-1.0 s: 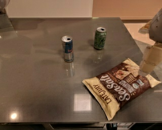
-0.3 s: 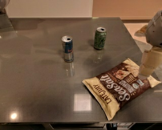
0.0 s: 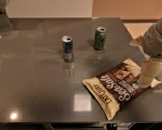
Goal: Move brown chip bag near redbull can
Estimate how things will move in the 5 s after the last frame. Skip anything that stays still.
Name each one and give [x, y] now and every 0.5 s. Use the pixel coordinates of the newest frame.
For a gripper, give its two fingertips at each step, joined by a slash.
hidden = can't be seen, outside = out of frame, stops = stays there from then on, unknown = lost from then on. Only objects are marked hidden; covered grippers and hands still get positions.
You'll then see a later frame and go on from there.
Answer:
brown chip bag: [120, 86] [120, 86] [120, 86] [120, 86] [120, 85] [117, 80] [115, 76] [104, 69] [95, 63] [89, 62] [86, 64]
robot gripper: [130, 44]/[143, 86] [126, 54]/[146, 96] [123, 62]/[147, 104] [122, 68]/[142, 105] [121, 77]/[132, 98] [119, 74]/[126, 87] [117, 72]/[119, 77] [106, 64]/[108, 69] [96, 57]/[98, 62] [90, 56]/[92, 62] [86, 52]/[89, 66]

